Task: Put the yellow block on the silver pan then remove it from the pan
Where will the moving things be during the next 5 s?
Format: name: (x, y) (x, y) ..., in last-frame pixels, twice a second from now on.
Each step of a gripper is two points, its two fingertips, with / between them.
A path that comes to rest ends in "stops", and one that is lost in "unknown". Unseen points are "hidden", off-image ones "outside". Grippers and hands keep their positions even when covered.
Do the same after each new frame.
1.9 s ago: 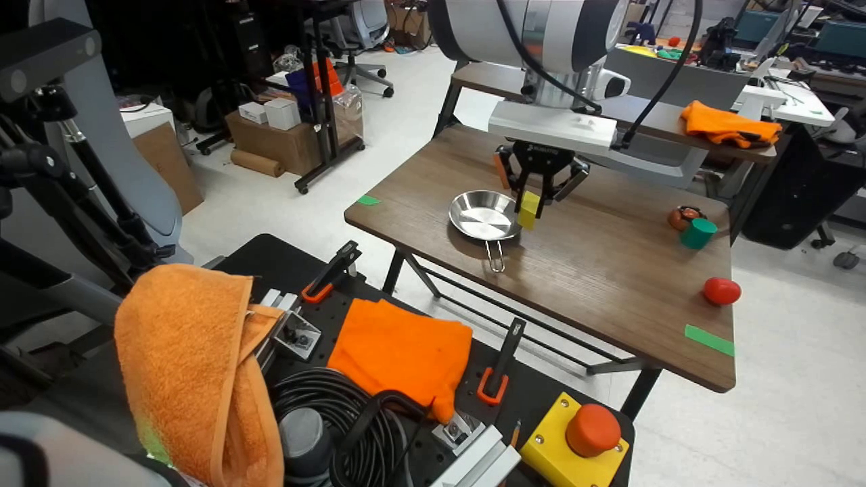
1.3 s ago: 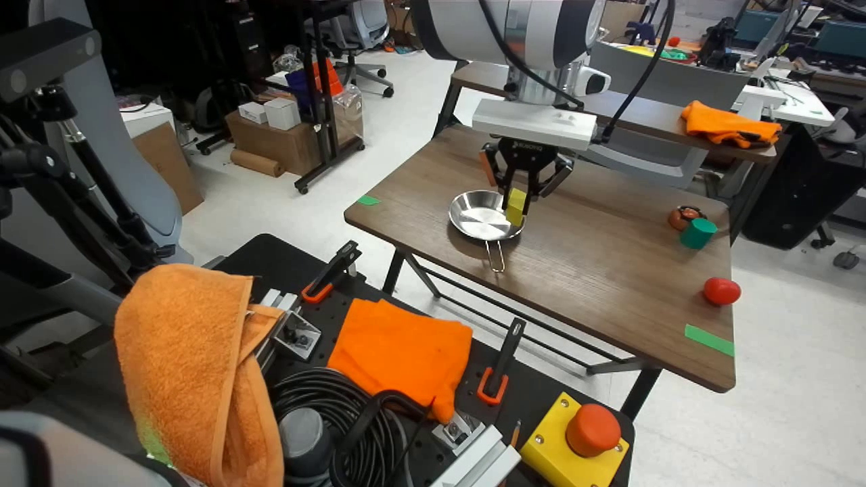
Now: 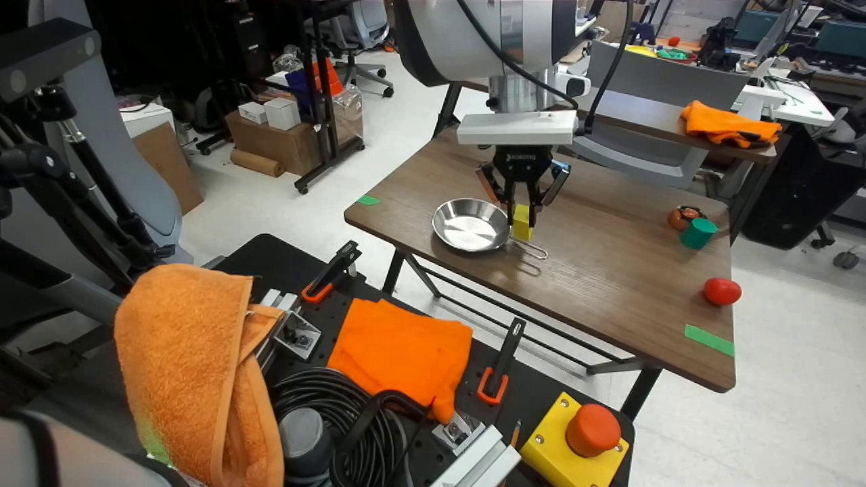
yellow block: (522, 222) (523, 215) (556, 198) (518, 183) (479, 168) (491, 190) (475, 200) (483, 207) (486, 210) (468, 199) (477, 204)
gripper: (530, 224)/(512, 222) (529, 218)/(512, 216) (563, 197)/(544, 200) (523, 155)/(505, 158) (485, 168)/(467, 167) (498, 194)/(479, 190) (482, 207)/(465, 199) (509, 226)/(492, 219) (490, 214)/(473, 209) (472, 202)/(455, 197) (484, 209)/(467, 204)

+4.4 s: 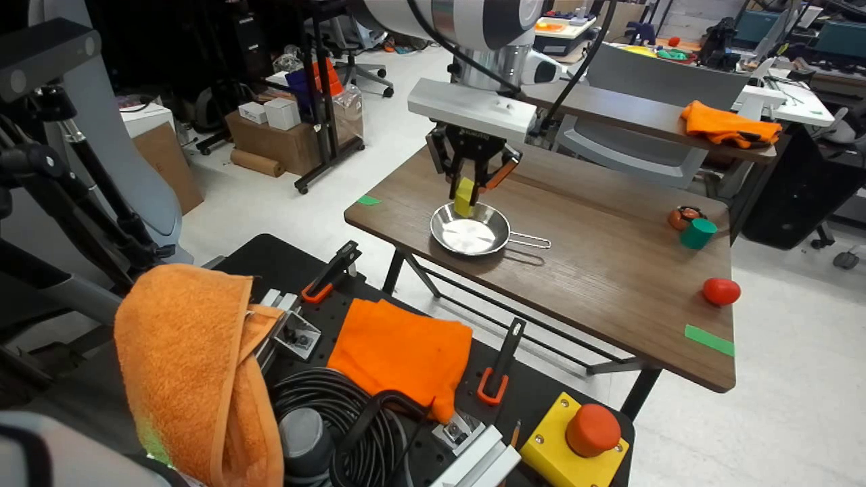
yellow block: (465, 198) (476, 203) (478, 208) (480, 213) (483, 219) (492, 228) (480, 231) (468, 233) stops
gripper: (471, 202)/(454, 196) (482, 208)/(465, 202) (480, 216)/(463, 210) (476, 218)/(459, 211) (492, 226)/(475, 220) (500, 232)/(483, 227) (508, 228)/(479, 219) (522, 225)/(468, 210) (522, 218)/(468, 207) (510, 199)/(456, 192) (516, 204)/(462, 196)

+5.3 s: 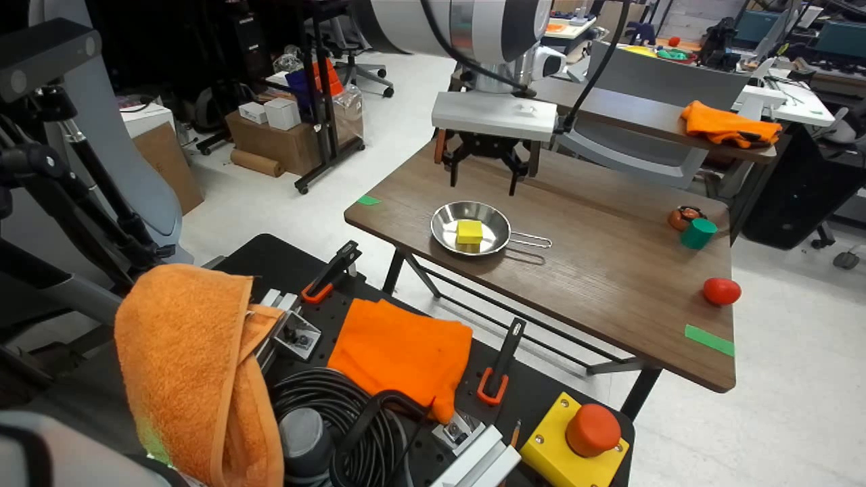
gripper: (508, 191)/(455, 183) (492, 190)/(440, 180) (497, 208)/(445, 197) (503, 219)/(449, 209) (494, 222)/(442, 215) (490, 225)/(445, 219) (476, 226)/(460, 224) (478, 226)/(461, 224) (495, 222)/(450, 217) (500, 230)/(449, 223) (503, 228)/(452, 221)

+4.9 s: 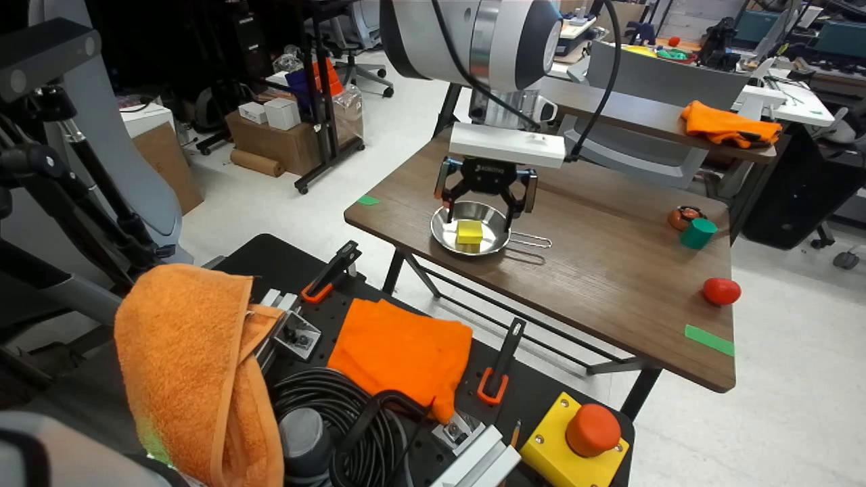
gripper: (503, 229)/(451, 221) (491, 233)/(461, 229) (481, 228)/(479, 228) (490, 229)/(471, 226) (497, 225)/(451, 219) (493, 224)/(443, 217) (498, 227)/(447, 223) (499, 225)/(447, 225) (496, 217)/(446, 215) (498, 215)/(447, 212) (483, 223)/(455, 222)

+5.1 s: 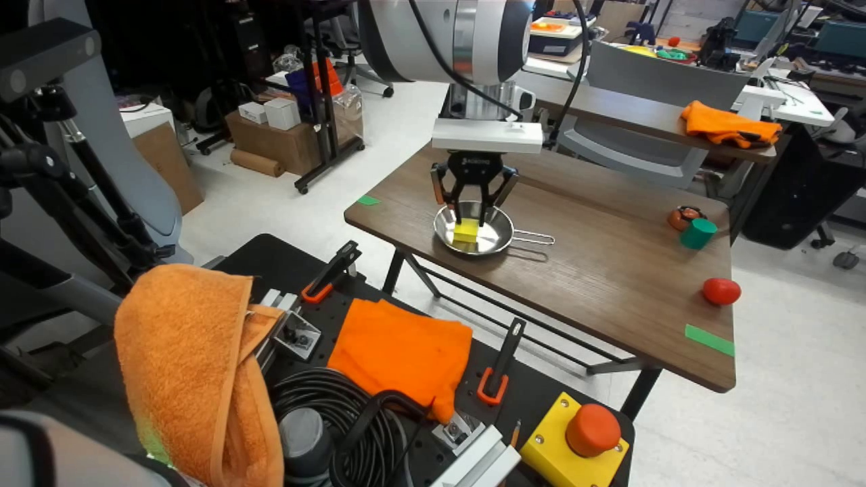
yellow block: (465, 231) (456, 230) (444, 229) stops
silver pan: (478, 229) (474, 229) (461, 226) stops
gripper: (479, 223)/(458, 222) (472, 223)/(467, 223) (486, 221)/(454, 219) (478, 205)/(428, 204) (467, 202)/(417, 197) (464, 199)/(415, 190) (456, 202)/(408, 193) (469, 217)/(419, 207) (478, 234)/(425, 229) (487, 217)/(435, 218) (476, 191)/(425, 199)

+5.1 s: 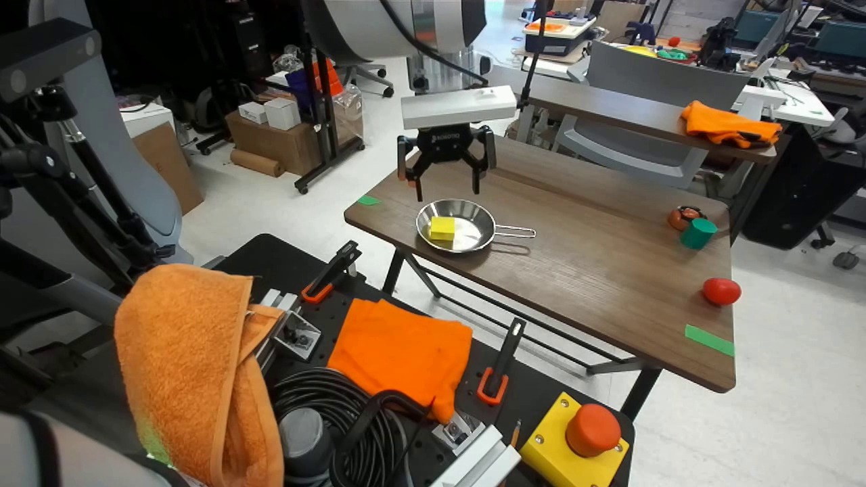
gripper: (473, 191)/(422, 198) (473, 193)/(420, 197) (475, 196)/(422, 197) (478, 204)/(426, 202) (472, 225)/(421, 222) (470, 230)/(420, 227) (470, 222)/(420, 219) (455, 219)/(405, 211) (458, 217)/(409, 207) (462, 218)/(413, 208) (483, 225)/(432, 220)

